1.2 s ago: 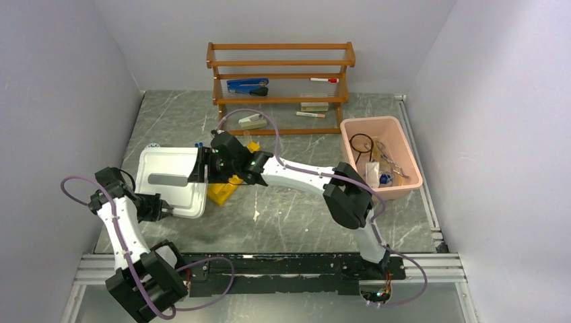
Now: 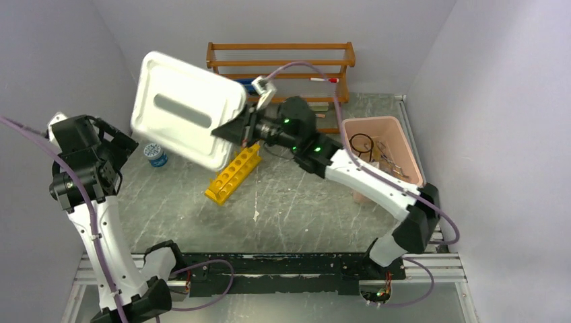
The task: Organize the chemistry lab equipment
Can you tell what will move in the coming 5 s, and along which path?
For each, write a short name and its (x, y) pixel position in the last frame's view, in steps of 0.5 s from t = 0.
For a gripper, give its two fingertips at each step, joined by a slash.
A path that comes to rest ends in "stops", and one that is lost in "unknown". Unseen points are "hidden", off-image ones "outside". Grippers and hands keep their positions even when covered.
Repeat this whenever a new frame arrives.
white plastic lid: (187, 110) (260, 117) (333, 125) (372, 128) (382, 131) (382, 141) (381, 149) stops
robot's left gripper: (111, 165)/(131, 142) (172, 124)/(189, 117) (240, 104)/(252, 108) (306, 135)/(319, 140) (329, 143)/(344, 143) (339, 152)/(353, 151) (347, 155)/(353, 154) (343, 159)/(350, 160) (313, 131)/(325, 132) (286, 139)/(299, 142) (279, 152)/(292, 154)
robot's right gripper: (214, 132)/(215, 131) (322, 93)/(323, 94) (354, 138)/(355, 140) (373, 135)/(373, 137) (377, 146)/(377, 148) (379, 158)/(380, 164) (386, 170)/(390, 186) (395, 166)/(403, 179) (357, 146)/(369, 151) (341, 138)/(353, 139) (347, 140)/(357, 141)

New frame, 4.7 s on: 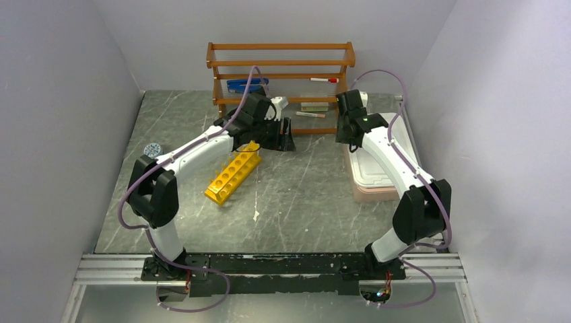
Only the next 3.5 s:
robot's left gripper: (282, 147)/(296, 150) (278, 155)/(291, 157) (276, 158)/(289, 160) (274, 161)/(287, 163) (270, 155)/(285, 158) (235, 136)/(258, 143) (185, 153)/(213, 158) (129, 163)/(163, 162)
robot's right gripper: (343, 139)/(353, 140) (349, 142)/(355, 143) (355, 147)/(358, 148) (352, 146)/(355, 146) (347, 141)/(361, 142) (380, 145)/(395, 153) (382, 149)/(398, 158) (357, 151)/(383, 155)

